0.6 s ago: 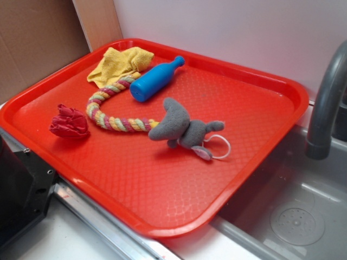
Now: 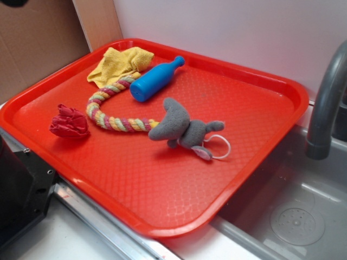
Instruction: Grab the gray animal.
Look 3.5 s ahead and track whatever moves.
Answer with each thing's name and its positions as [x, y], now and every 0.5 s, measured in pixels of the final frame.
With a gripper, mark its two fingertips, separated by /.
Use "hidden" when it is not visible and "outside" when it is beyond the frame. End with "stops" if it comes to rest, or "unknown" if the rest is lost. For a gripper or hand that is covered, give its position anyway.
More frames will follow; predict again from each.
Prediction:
gray plush mouse: [184, 128] [184, 128] [184, 128] [180, 127] [175, 127] [171, 121] [169, 106] [136, 34]
robot's right gripper: outside [78, 14]/[74, 36] [144, 42]/[137, 75] [190, 89]/[180, 125] [187, 114]/[175, 146] [178, 119]/[171, 141] [167, 94]/[170, 114] [130, 20]/[142, 27]

